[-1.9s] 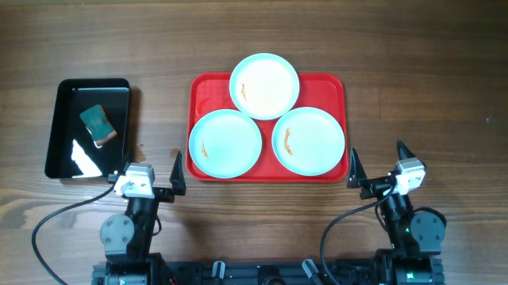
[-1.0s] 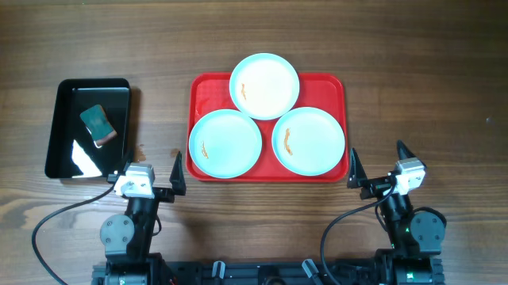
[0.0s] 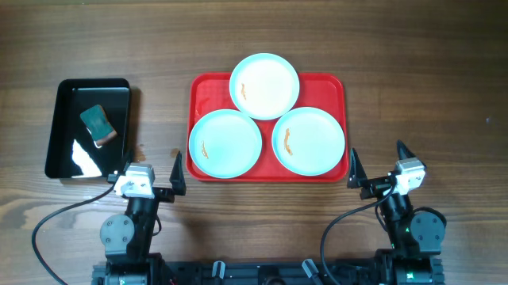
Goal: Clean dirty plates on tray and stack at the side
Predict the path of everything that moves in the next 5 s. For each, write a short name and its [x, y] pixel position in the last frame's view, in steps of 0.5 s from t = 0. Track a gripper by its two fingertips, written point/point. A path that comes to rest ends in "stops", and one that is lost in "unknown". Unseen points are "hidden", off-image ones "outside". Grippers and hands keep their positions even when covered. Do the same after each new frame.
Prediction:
robot's left gripper: [132, 150]/[176, 154] [132, 150]/[176, 154] [136, 149]/[179, 155] [200, 181]/[227, 231] [164, 142]/[199, 177] [124, 106]/[153, 107] [90, 114]/[130, 93] [72, 100]/[112, 79] [73, 123]/[106, 107] [75, 131]/[100, 109] [79, 134]/[103, 115]

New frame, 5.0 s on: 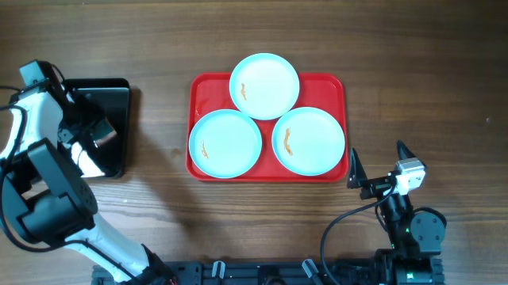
robot's left gripper: [79, 134]/[103, 115] [87, 130]/[112, 114] [82, 132]/[106, 116] [87, 136]/[110, 120] [88, 131]/[107, 118] [93, 130]/[107, 121] [98, 130]/[104, 126] [96, 124]/[96, 124] [90, 119]/[90, 118] [86, 127]/[99, 118] [85, 135]/[102, 123]

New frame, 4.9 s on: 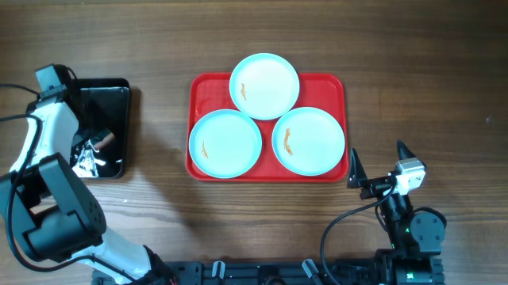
green and orange sponge: [97, 131] [97, 131] [97, 131] [97, 131] [97, 131] [98, 131] [98, 131] [98, 128] [98, 126] [95, 121] [95, 110]
robot's left gripper: [86, 132]/[101, 122] [85, 136]/[103, 123] [87, 135]/[104, 124] [87, 134]/[103, 123] [87, 131]/[102, 120] [92, 130]/[102, 123] [97, 126]/[97, 126] [89, 119]/[90, 119] [95, 125]/[95, 125] [79, 109]/[79, 109] [100, 121]/[101, 121]

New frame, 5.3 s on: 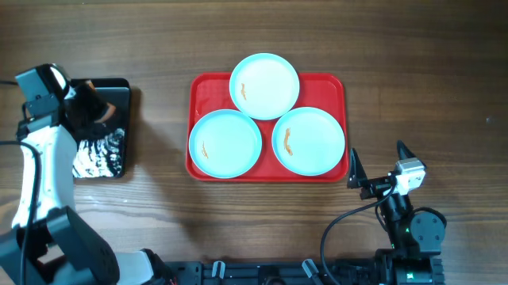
green and orange sponge: [96, 101] [100, 124] [93, 116] [86, 108] [79, 100] [79, 101] stops
robot's left gripper: [93, 101]/[93, 100] [97, 120]/[97, 120] [98, 96]/[98, 96] [78, 99]/[78, 99] [79, 99]/[79, 99] [80, 100]/[80, 100] [79, 103]/[79, 103] stops

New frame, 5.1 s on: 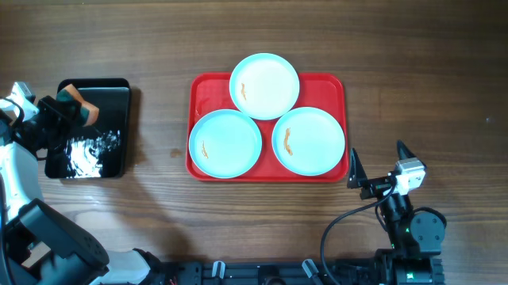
green and orange sponge: [79, 105] [79, 105] [75, 116] [79, 108] [78, 105] [78, 101] [86, 106] [94, 108] [95, 111] [92, 125] [93, 132]
robot's left gripper: [78, 104]/[78, 104] [78, 105]/[78, 104] [74, 115]/[74, 115] [78, 108]/[78, 108] [75, 105]/[75, 105] [75, 107]/[75, 107] [78, 109]/[78, 109] [99, 108]/[99, 108] [90, 114]/[90, 114] [92, 106]/[92, 106] [83, 125]/[83, 125]

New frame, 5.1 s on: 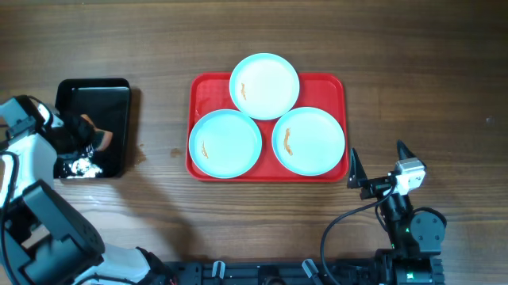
green and orange sponge: [94, 133] [93, 91] [99, 116] [118, 89] [193, 99] [243, 142] [241, 145] [246, 145] [248, 144] [242, 139] [234, 135]
robot's left gripper: [92, 131]/[92, 131] [92, 91]/[92, 91] [98, 115]/[98, 115] [117, 89]/[117, 89] [195, 100]/[195, 100] [243, 141]/[243, 141] [239, 143]/[239, 143] [252, 149]/[252, 149] [240, 135]/[240, 135] [244, 136]/[244, 136] [229, 133]/[229, 133]
robot's right gripper: [354, 149]/[397, 142] [354, 149]/[397, 142] [354, 149]/[397, 142] [354, 149]/[397, 142] [354, 149]/[397, 142] [354, 149]/[397, 142] [354, 149]/[397, 142] [354, 149]/[397, 142] [354, 149]/[397, 142] [354, 149]/[397, 141] [336, 174]/[347, 153]

